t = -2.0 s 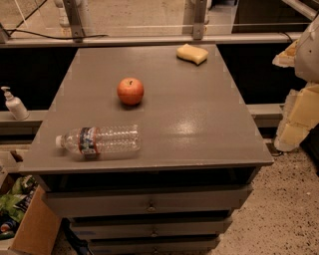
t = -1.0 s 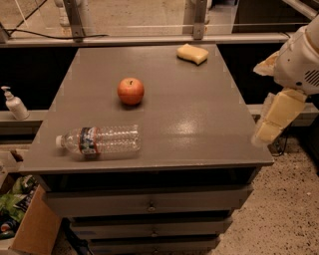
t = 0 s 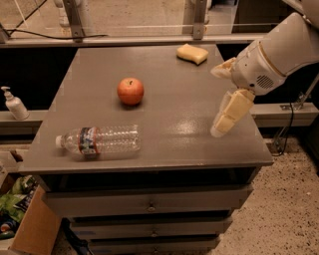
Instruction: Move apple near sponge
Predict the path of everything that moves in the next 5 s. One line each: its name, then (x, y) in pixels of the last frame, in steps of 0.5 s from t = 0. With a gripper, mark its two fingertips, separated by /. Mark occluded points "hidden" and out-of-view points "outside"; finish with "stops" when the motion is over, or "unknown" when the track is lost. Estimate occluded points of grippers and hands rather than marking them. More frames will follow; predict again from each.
red apple: (131, 92) (131, 92) (131, 92) (131, 92) (131, 92) (131, 92) (131, 92) (131, 92) (131, 92) (133, 92) (147, 87)
robot gripper with yellow fingers: (214, 134)/(212, 72) (199, 134)/(197, 73) (196, 133)/(194, 74) (180, 126)/(184, 71) (166, 121)/(175, 73) (152, 118)/(165, 74) (139, 112)/(155, 72) (129, 109)/(146, 73) (122, 108)/(138, 78) (128, 103)/(141, 83) (141, 99)/(154, 79)

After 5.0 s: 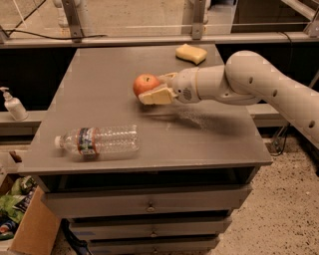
red apple: (147, 87) (156, 80) (166, 74) (177, 67) (191, 59) (202, 55) (207, 55) (205, 57) (206, 58) stops
robot gripper with yellow fingers: (141, 99)/(154, 79) (149, 92)/(163, 73) (158, 84)/(172, 67) (168, 77)/(183, 61) (182, 68)/(197, 54) (192, 63)/(207, 50) (197, 64)/(212, 51) (195, 65)/(210, 53) (196, 66)/(210, 54) (196, 66)/(212, 54) (197, 67)/(213, 54)

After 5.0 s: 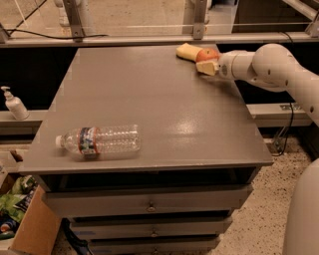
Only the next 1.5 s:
robot gripper with yellow fingers: (197, 67)/(213, 54) (197, 70)/(221, 53) (197, 72)/(229, 52) (197, 74)/(234, 52)

